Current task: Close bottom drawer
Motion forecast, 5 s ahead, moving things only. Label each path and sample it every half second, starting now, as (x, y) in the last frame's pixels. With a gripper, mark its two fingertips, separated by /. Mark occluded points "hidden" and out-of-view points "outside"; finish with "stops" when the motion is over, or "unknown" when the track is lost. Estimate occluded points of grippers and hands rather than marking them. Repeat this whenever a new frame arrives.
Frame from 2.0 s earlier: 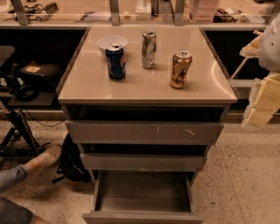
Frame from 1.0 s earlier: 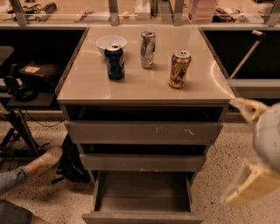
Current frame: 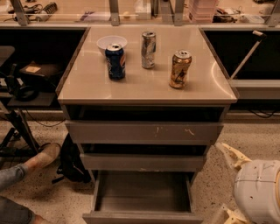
white gripper with yellow fingers: (216, 144)/(211, 222) (190, 166)/(189, 222) (159, 204)/(160, 222) outside outside outside outside outside outside outside outside

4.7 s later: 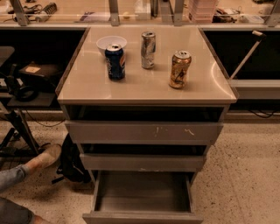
gray drawer: (143, 196) (143, 196) (143, 196) (143, 196) (143, 196) (143, 193) (143, 188) (143, 185) stops
white gripper with yellow fingers: outside outside outside outside outside (168, 220)/(163, 222) (171, 213)/(165, 222) (166, 198)/(161, 222) (167, 198)/(161, 222) (170, 206)/(163, 222) (174, 214)/(165, 222)

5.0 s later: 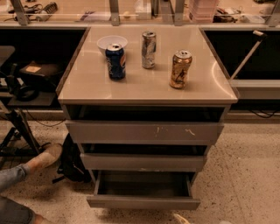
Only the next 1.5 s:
gray drawer: (143, 184) (143, 179) (143, 175) (143, 171)
white gripper with yellow fingers: (174, 214)/(165, 222) (169, 203)/(160, 221) (165, 193)/(154, 217) (162, 185)/(151, 215)

